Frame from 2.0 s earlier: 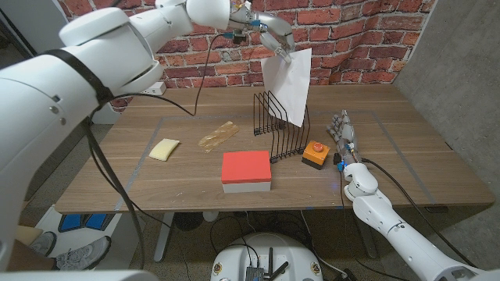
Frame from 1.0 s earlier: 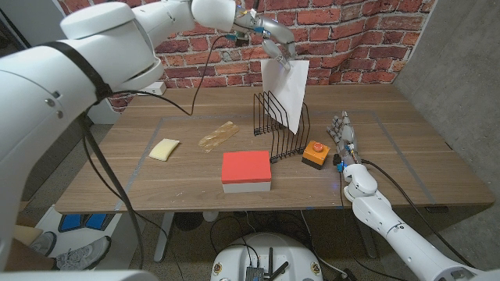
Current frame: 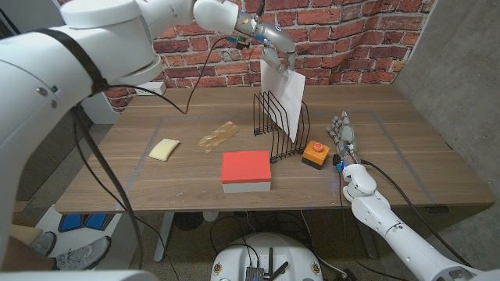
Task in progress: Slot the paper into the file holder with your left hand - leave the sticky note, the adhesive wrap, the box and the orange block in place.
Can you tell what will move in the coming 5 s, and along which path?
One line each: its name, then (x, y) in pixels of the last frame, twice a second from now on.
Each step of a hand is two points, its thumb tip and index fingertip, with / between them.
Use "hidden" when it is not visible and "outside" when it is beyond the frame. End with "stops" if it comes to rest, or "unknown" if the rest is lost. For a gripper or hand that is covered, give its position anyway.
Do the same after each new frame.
white paper sheet: (283, 98) (282, 100) (281, 101) (281, 104) (280, 109) (279, 112) (280, 114) (280, 116) (277, 110) (274, 105) (276, 105)
left robot hand: (287, 76)/(290, 74) (286, 78)/(289, 77) (285, 80)/(288, 79) (284, 83)/(287, 82) (283, 88)/(286, 87) (281, 91)/(284, 89) (279, 93)/(283, 93) (277, 94)/(281, 94) (277, 90)/(280, 89) (279, 86)/(282, 85) (280, 86)/(284, 85)

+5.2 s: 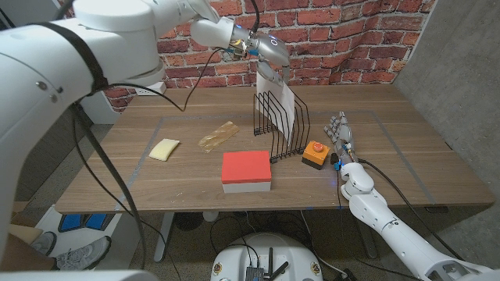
white paper sheet: (277, 105) (278, 106) (280, 108) (282, 110) (281, 112) stops
robot's left hand: (281, 83) (282, 84) (284, 85) (285, 87) (283, 89) (283, 89) stops

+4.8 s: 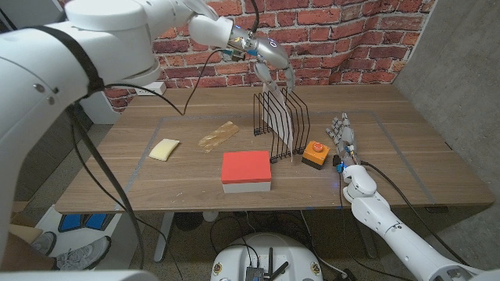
left robot hand: (277, 92)/(291, 92) (277, 92)/(291, 92) (277, 91)/(293, 89) (276, 89)/(295, 85) (275, 84)/(295, 80) (277, 80)/(293, 73) (278, 75)/(290, 65) (275, 69)/(283, 58) (268, 64)/(273, 53) (260, 63)/(262, 50) (249, 63)/(249, 49)
right robot hand: (345, 114)/(335, 119) (345, 114)/(336, 119) (345, 114)/(336, 119) (345, 114)/(336, 119) (345, 114)/(336, 119) (345, 113)/(336, 118) (346, 111)/(336, 117) (346, 109)/(337, 115) (346, 106)/(337, 112) (346, 103)/(337, 109) (345, 101)/(337, 106)

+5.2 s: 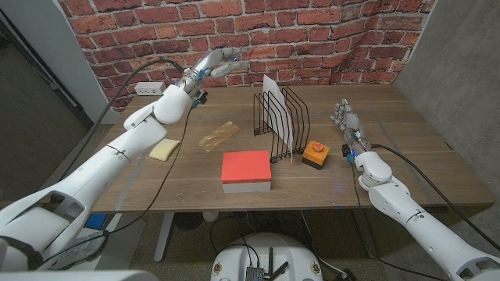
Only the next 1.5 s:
left robot hand: (245, 64)/(245, 50) (235, 66)/(234, 52) (226, 73)/(222, 62) (217, 80)/(211, 73)

